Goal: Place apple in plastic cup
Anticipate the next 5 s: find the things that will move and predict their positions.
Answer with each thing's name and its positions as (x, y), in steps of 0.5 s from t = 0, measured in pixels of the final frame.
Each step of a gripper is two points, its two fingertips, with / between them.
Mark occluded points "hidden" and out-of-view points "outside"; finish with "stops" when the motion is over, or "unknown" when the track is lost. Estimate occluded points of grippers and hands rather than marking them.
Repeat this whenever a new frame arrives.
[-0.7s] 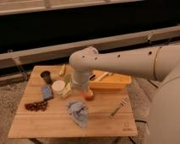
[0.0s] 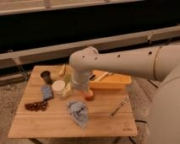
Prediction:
red apple: (88, 96) (88, 96) (88, 96) (88, 96) (88, 96) (88, 96) (88, 96) (89, 96) (89, 96) (89, 94) (88, 86)
robot's right gripper: (65, 96)/(86, 93) (65, 96)/(86, 93) (65, 96)/(86, 93) (65, 96)/(86, 93) (70, 96)/(90, 94) (75, 95)/(94, 93) (77, 93)/(95, 91) (79, 93)/(96, 91) (81, 93)/(95, 92) (87, 93)/(91, 93) (87, 86)/(88, 86)

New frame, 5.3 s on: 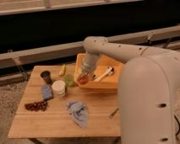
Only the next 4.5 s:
red apple: (84, 79) (74, 75) (70, 74) hidden hidden hidden hidden hidden hidden hidden
green plastic cup: (69, 80) (69, 80) (69, 80) (69, 80) hidden hidden hidden hidden hidden (57, 80)
white jar: (59, 88) (59, 88) (59, 88) (59, 88) (59, 88) (59, 88) (59, 89) (58, 91) (57, 93) (56, 93)
orange plastic bin: (102, 71) (102, 71) (102, 71) (102, 71) (102, 71) (102, 71) (103, 71) (103, 71) (105, 71) (107, 70)
robot's right gripper: (82, 79)/(83, 79) (73, 75)/(74, 75) (69, 74)/(70, 74) (67, 73)/(68, 73) (67, 72)/(68, 72) (67, 73)/(68, 72) (63, 75)/(67, 73) (62, 80)/(73, 71) (64, 80)/(76, 69) (63, 79)/(76, 68)

